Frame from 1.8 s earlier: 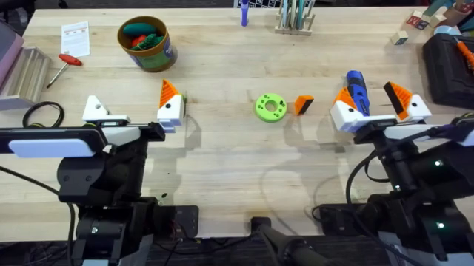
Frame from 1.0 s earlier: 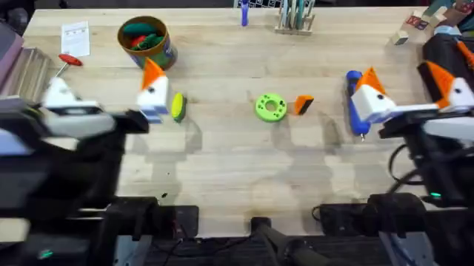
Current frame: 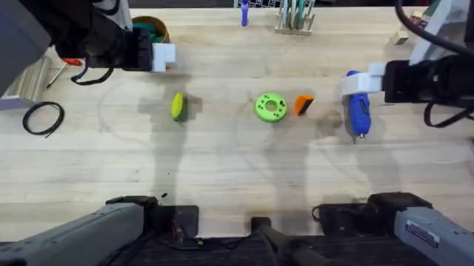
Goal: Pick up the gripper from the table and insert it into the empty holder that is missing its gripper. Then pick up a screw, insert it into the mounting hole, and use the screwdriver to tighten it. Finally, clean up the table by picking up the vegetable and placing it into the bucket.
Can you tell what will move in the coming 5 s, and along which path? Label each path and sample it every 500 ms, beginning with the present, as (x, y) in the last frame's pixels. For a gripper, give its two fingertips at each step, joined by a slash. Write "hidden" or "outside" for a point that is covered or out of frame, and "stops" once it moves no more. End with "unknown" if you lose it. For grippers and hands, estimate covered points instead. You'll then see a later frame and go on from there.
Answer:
left gripper: (95, 69)/(164, 68) (115, 79)/(179, 86) (141, 89)/(193, 97) (158, 94)/(186, 103) (164, 96)/(182, 105) (153, 77)/(172, 84) (133, 64)/(176, 70) (113, 54)/(185, 63) (92, 42)/(175, 50) (65, 30)/(162, 35) (81, 11)/(180, 24)

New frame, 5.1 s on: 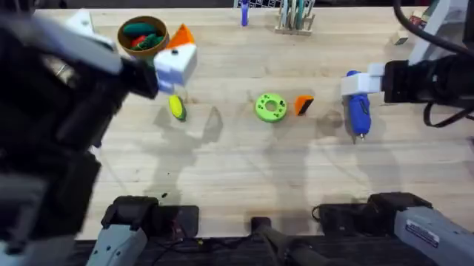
left gripper: (86, 10)/(184, 24) (110, 58)/(197, 72) (139, 84)/(207, 93) (164, 97)/(221, 112) (183, 101)/(236, 136) (184, 100)/(238, 142) (187, 102)/(239, 146) (190, 103)/(241, 150) stops

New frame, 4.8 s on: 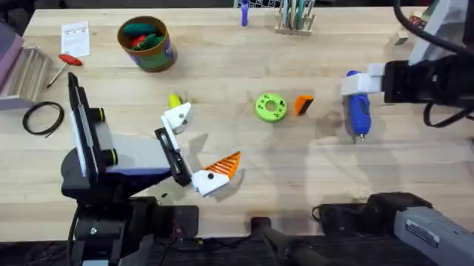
orange gripper finger: (303, 105) (303, 105) (303, 105) (303, 105) (303, 105) (303, 105) (303, 105) (304, 104) (306, 103) (301, 103) (271, 103)
right gripper: (350, 87)/(405, 87) (334, 92)/(385, 88) (318, 97)/(365, 89) (302, 101)/(346, 91) (291, 102)/(332, 95) (288, 103)/(328, 98) (287, 104)/(323, 101) (293, 103)/(320, 101) (301, 102)/(317, 101) (301, 101)/(309, 102) (272, 100)/(279, 103)

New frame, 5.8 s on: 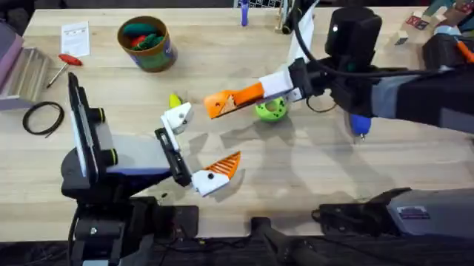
orange gripper finger: (222, 103) (220, 108) (217, 114) (210, 122) (202, 121) (199, 123) (199, 120) (199, 118) (194, 115) stops
right gripper: (227, 98)/(230, 106) (225, 102)/(229, 111) (222, 108)/(226, 116) (215, 116)/(221, 122) (208, 115)/(213, 122) (205, 116)/(210, 123) (205, 113)/(210, 120) (204, 112)/(210, 119) (199, 107)/(204, 116) (196, 106)/(202, 116) (192, 108)/(199, 117)

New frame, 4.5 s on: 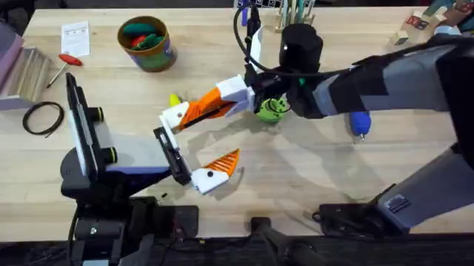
left gripper: (188, 103)/(239, 149) (188, 102)/(238, 148) (188, 102)/(238, 148) (199, 105)/(239, 149) (212, 110)/(240, 150) (218, 112)/(240, 150) stops
right gripper: (196, 106)/(202, 116) (192, 108)/(199, 117) (191, 108)/(198, 117) (203, 95)/(215, 108) (219, 79)/(237, 96) (239, 77)/(266, 88) (262, 83)/(300, 83) (271, 91)/(314, 89) (271, 98)/(312, 99) (268, 101)/(305, 100) (267, 101)/(300, 101)

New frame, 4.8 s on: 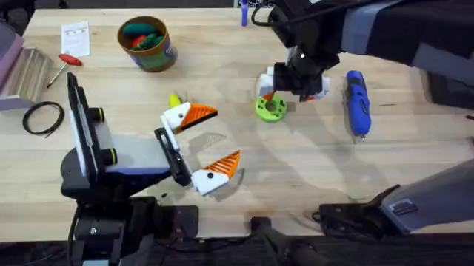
small black screw: (281, 103) (281, 103) (281, 103) (281, 103) (281, 103) (281, 103) (281, 103) (287, 89) (282, 61) hidden hidden
right gripper: (267, 101)/(301, 101) (268, 100)/(300, 100) (269, 101)/(296, 102) (271, 102)/(292, 103) (276, 103)/(286, 103) (279, 103)/(283, 103) (280, 103)/(284, 103) (286, 89)/(290, 89) (281, 59)/(285, 60) (236, 83)/(240, 84) (191, 107)/(195, 109)

